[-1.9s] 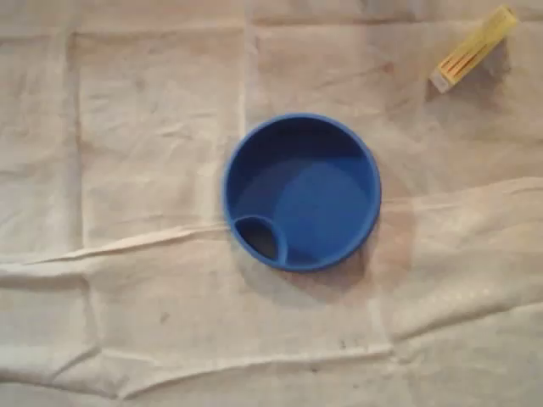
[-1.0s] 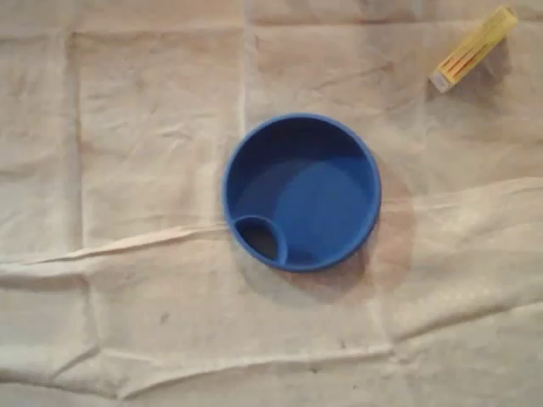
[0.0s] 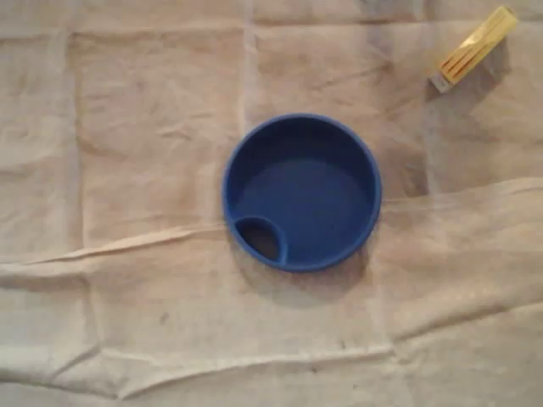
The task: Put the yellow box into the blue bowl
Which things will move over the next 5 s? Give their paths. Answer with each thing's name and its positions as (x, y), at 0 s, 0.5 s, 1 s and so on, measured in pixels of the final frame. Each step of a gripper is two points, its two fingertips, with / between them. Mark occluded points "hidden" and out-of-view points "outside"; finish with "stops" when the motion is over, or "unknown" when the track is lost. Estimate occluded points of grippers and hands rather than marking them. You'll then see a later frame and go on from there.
black robot gripper: outside outside (512, 12)/(486, 2) outside outside outside (517, 13)/(492, 0) (505, 24)/(476, 7) (500, 29)/(477, 14) (497, 31)/(476, 15) (508, 27)/(486, 9)

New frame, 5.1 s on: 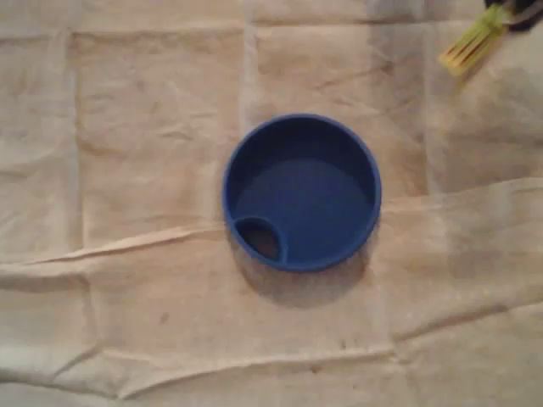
yellow box: (478, 39) (416, 85) (353, 130) (291, 176) (300, 187) (309, 195) stops
black robot gripper: (511, 25)/(489, 8) (451, 80)/(435, 56) (392, 135)/(381, 105) (333, 189)/(327, 153) (336, 193)/(326, 148) (339, 169)/(329, 132) (343, 142)/(331, 110) outside outside outside outside

